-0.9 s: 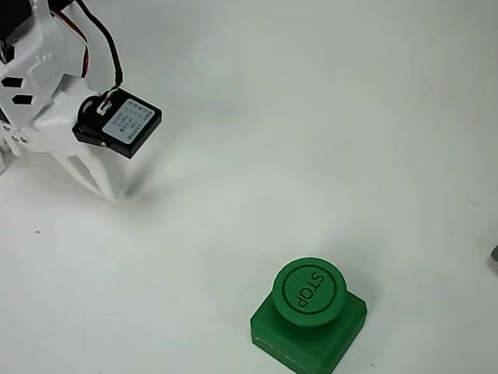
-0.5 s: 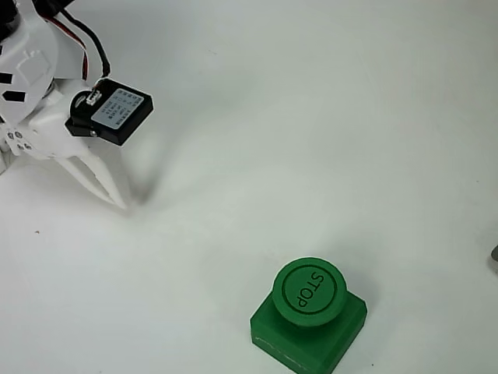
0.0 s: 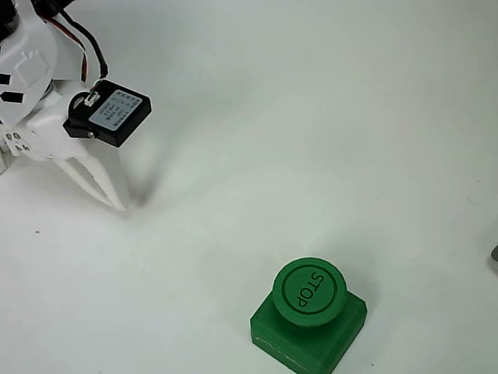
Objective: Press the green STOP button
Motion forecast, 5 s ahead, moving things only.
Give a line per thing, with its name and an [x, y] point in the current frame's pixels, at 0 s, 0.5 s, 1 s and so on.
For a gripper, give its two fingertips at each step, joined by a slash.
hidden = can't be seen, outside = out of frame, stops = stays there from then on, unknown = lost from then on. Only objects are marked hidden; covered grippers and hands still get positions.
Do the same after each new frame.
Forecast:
white robot gripper: [114, 206]/[124, 210] [110, 211]/[120, 215] [114, 207]/[125, 211] [120, 205]/[130, 209] [127, 207]/[136, 212] [134, 210]/[142, 216] [151, 214]/[161, 220] [174, 225]/[183, 231] [204, 241]/[215, 247] [233, 251]/[245, 257] [261, 259]/[275, 265]

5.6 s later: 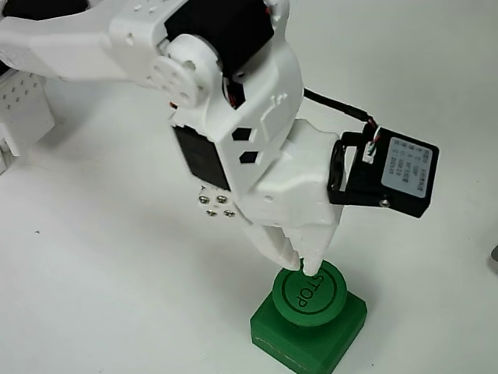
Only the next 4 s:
green STOP button: [308, 316] [308, 316] [308, 316] [309, 317] [308, 317] [303, 316] [298, 314] stops
white robot gripper: [296, 269]/[310, 275] [312, 272]/[327, 278] [313, 275]/[327, 281] [310, 285]/[324, 291] [311, 287]/[325, 293] [306, 285]/[320, 291] [301, 283]/[315, 289] [298, 281]/[312, 287] [296, 280]/[310, 286]

